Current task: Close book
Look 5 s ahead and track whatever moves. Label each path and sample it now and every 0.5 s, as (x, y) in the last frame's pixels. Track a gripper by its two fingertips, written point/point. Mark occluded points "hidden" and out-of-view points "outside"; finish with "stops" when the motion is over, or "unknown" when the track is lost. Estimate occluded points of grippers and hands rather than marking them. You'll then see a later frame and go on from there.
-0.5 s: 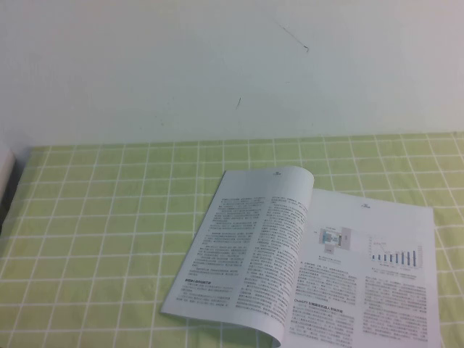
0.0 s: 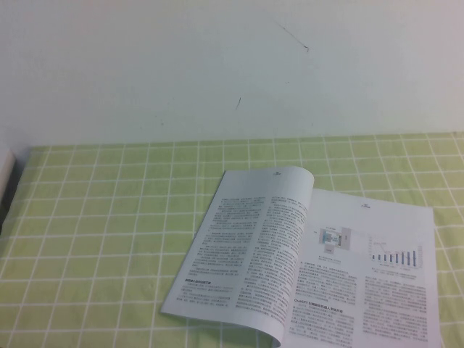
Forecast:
magazine: (303, 262) (303, 262) (303, 262) (303, 262) (303, 262) (303, 262) (303, 262) (303, 262) (303, 262) (306, 263) (325, 265)
left gripper: outside outside outside outside outside outside outside (129, 232)/(132, 221) (190, 219)/(193, 208) (213, 248)/(217, 238) (247, 264)/(252, 254)
right gripper: outside outside outside outside outside outside outside (442, 282)/(436, 268) (396, 301)/(384, 280) (392, 307)/(381, 292) (392, 307)/(381, 292)

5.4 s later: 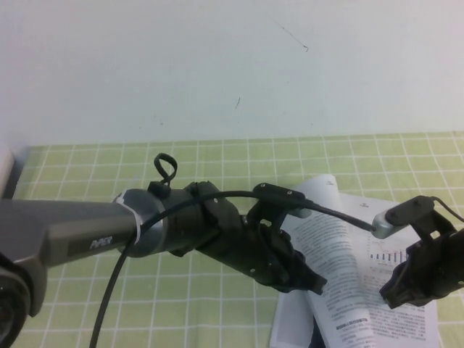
left gripper: (320, 292)/(326, 281) (254, 245)/(243, 223) (187, 199)/(160, 165) (143, 231)/(121, 173) (114, 316)/(112, 225) (114, 316)/(112, 225) (30, 347)/(35, 310) outside outside outside outside

